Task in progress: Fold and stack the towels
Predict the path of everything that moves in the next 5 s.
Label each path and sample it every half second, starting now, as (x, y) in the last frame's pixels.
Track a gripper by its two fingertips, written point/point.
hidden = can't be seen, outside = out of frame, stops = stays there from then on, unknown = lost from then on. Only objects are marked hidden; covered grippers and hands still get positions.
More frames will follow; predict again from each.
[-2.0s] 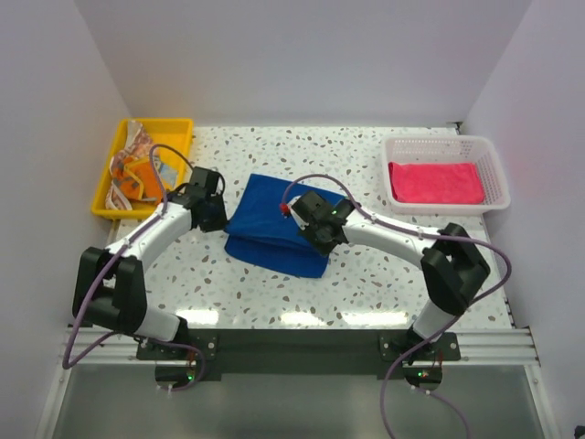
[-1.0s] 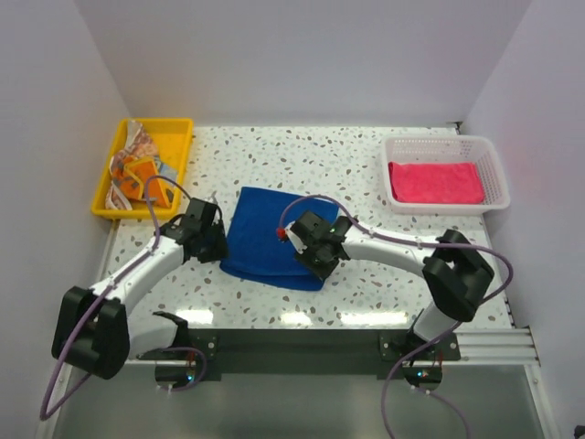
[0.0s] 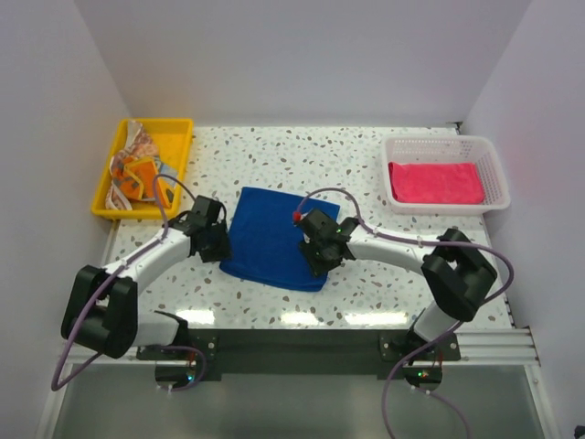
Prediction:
robot's left gripper: (221, 258)/(231, 256) (225, 262)/(234, 259) (225, 265)/(236, 261) (227, 263)/(235, 260) (228, 260)/(235, 258) (229, 259)/(236, 257) (230, 261)/(237, 258) (229, 259)/(237, 257) (232, 256)/(237, 255) (237, 256)/(237, 256) (238, 256)/(238, 256)
robot's right gripper: (313, 274)/(321, 270) (325, 247)/(332, 245) (340, 260)/(349, 259) (331, 252)/(340, 253) (332, 255)/(338, 256) (330, 248)/(334, 248) (328, 246)/(333, 247) (332, 252)/(333, 252) stops

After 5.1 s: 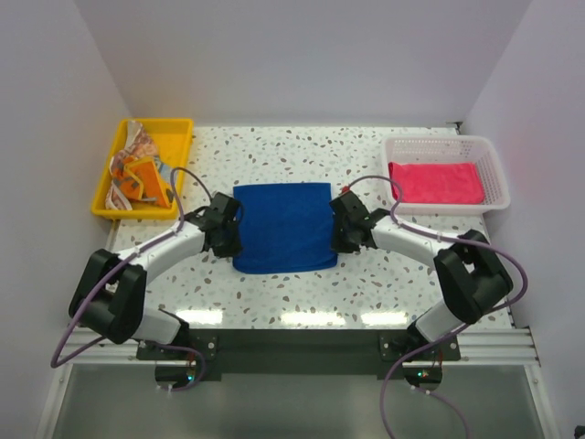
blue towel: (283, 229) (285, 228) (285, 228) (286, 233) (283, 241) (284, 241) (285, 244) (285, 248) (285, 252) stops
robot's left gripper: (238, 254)/(238, 254) (245, 242)/(245, 242) (245, 237)/(245, 237) (234, 264)/(234, 264) (232, 276)/(232, 276) (234, 248)/(234, 248) (231, 285)/(231, 285) (233, 290)/(235, 289) (230, 281)/(244, 278) (244, 290)/(245, 290) (236, 283)/(247, 281)
robot's right gripper: (333, 249)/(333, 249) (333, 241)/(333, 241) (335, 244)/(335, 244) (340, 255)/(340, 255) (338, 267)/(338, 267) (338, 240)/(338, 240) (345, 275)/(345, 275) (339, 277)/(344, 278) (335, 261)/(344, 262) (332, 274)/(335, 275) (337, 270)/(342, 271)

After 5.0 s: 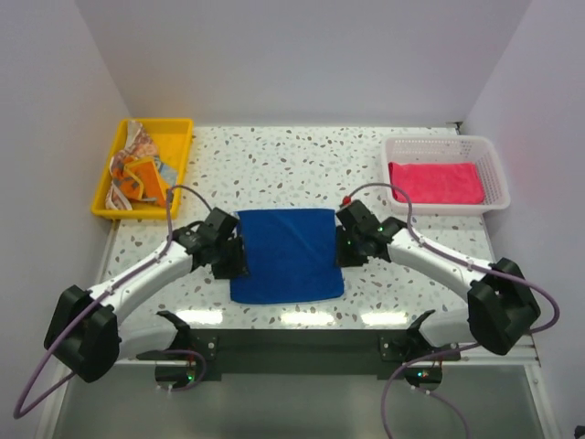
blue towel: (286, 256) (286, 256) (285, 254) (285, 254) (285, 254) (285, 254) (285, 254) (285, 254) (285, 253) (285, 240) (289, 220)
robot's left gripper: (237, 277)/(249, 275) (245, 224)/(252, 223) (239, 223)/(250, 222) (224, 191)/(249, 199) (235, 197)/(252, 211) (236, 202)/(250, 215) (237, 206)/(246, 216) (237, 210)/(243, 215) (236, 211)/(238, 213) (236, 209)/(236, 209) (235, 179)/(235, 179)
robot's right gripper: (334, 264)/(340, 264) (324, 213)/(328, 213) (334, 212)/(338, 211) (328, 193)/(338, 186) (327, 210)/(333, 203) (326, 212)/(330, 207) (328, 210)/(328, 210) (329, 210)/(329, 210) (329, 209)/(329, 209) (332, 199)/(332, 199) (335, 166)/(335, 166)

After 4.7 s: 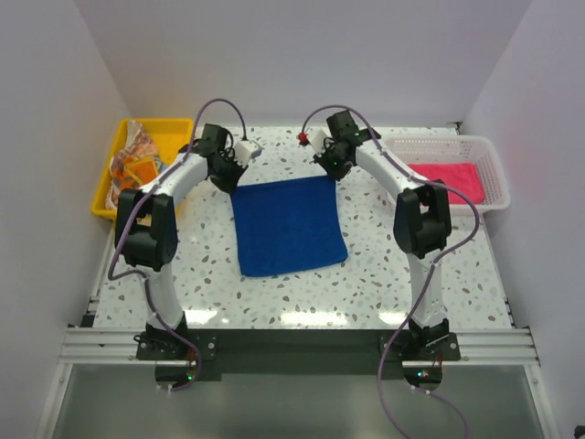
blue towel: (288, 226) (290, 214) (291, 218) (292, 227) (292, 229) (292, 231) (292, 232) (292, 232) (292, 233) (288, 236) (281, 242)
robot's left gripper: (235, 190)/(235, 190) (237, 186)/(237, 186) (235, 194)/(235, 194) (240, 219)/(240, 219) (240, 230)/(240, 230) (241, 242)/(241, 242) (242, 234)/(242, 234) (237, 247)/(248, 251) (238, 222)/(257, 226) (248, 252)/(258, 253) (243, 255)/(249, 254)
robot's right gripper: (333, 178)/(333, 178) (337, 174)/(337, 174) (340, 183)/(340, 183) (345, 205)/(345, 205) (343, 220)/(343, 220) (343, 228)/(343, 228) (344, 221)/(344, 221) (342, 234)/(345, 232) (332, 221)/(342, 216) (331, 242)/(338, 240) (329, 251)/(338, 249)

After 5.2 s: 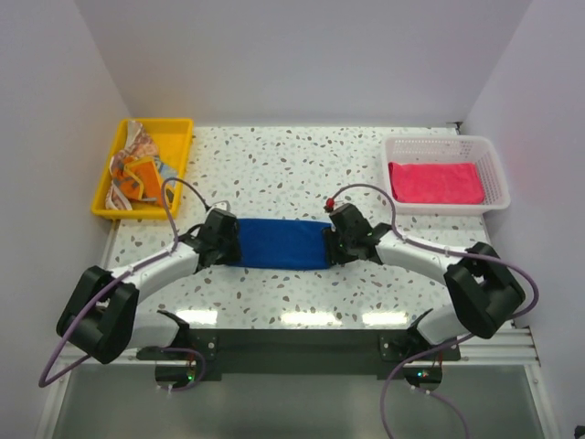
blue towel: (278, 244) (275, 245) (277, 245) (277, 245) (277, 245) (277, 245) (280, 246) (298, 232) (325, 207) (365, 182) (390, 165)
robot's left gripper: (230, 256)/(240, 255) (219, 244)/(238, 243) (243, 246)/(264, 251) (314, 252)/(329, 269) (317, 264)/(322, 271) (314, 264)/(314, 264) (320, 253)/(320, 253) (319, 251)/(333, 263) (256, 198)/(287, 205) (200, 214)/(233, 214) (193, 220)/(225, 219)
robot's right gripper: (326, 259)/(336, 257) (318, 223)/(322, 222) (327, 228)/(335, 227) (360, 226)/(388, 232) (361, 236)/(387, 245) (345, 232)/(367, 245) (310, 235)/(326, 253) (315, 248)/(316, 249) (333, 210)/(334, 210) (386, 155)/(386, 155) (426, 147)/(427, 147)

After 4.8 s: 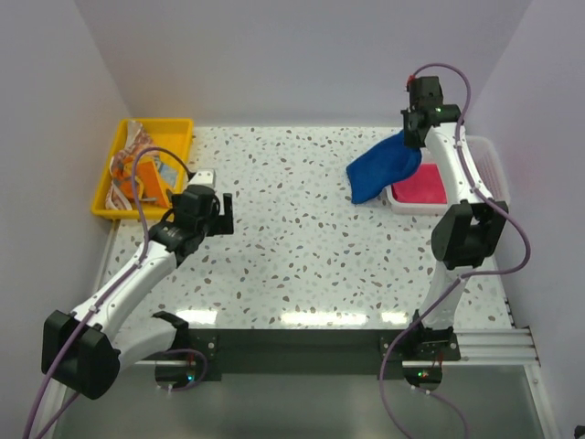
blue towel: (386, 166) (399, 163) (416, 170) (431, 177) (437, 179) stops
orange towel with yellow trim: (146, 180) (146, 180) (146, 180) (146, 180) (146, 180) (146, 180) (146, 180) (146, 181) (141, 172) (165, 177) (267, 220)
robot's left gripper: (195, 220)/(227, 220) (192, 220)/(225, 219) (193, 221)/(225, 221) (193, 222)/(226, 222) (194, 222)/(226, 223) (195, 223)/(228, 224) (176, 179)/(208, 173) (136, 190)/(158, 179) (151, 189)/(151, 189) (136, 130)/(136, 130) (259, 177)/(263, 177)
robot's right gripper: (416, 146)/(417, 145) (441, 147)/(441, 147) (456, 150)/(456, 150) (453, 156)/(454, 156) (455, 167)/(462, 164) (466, 163)/(493, 159) (381, 167)/(416, 168) (340, 215)/(369, 212) (337, 218)/(365, 215) (338, 216)/(366, 213) (343, 213)/(372, 209)

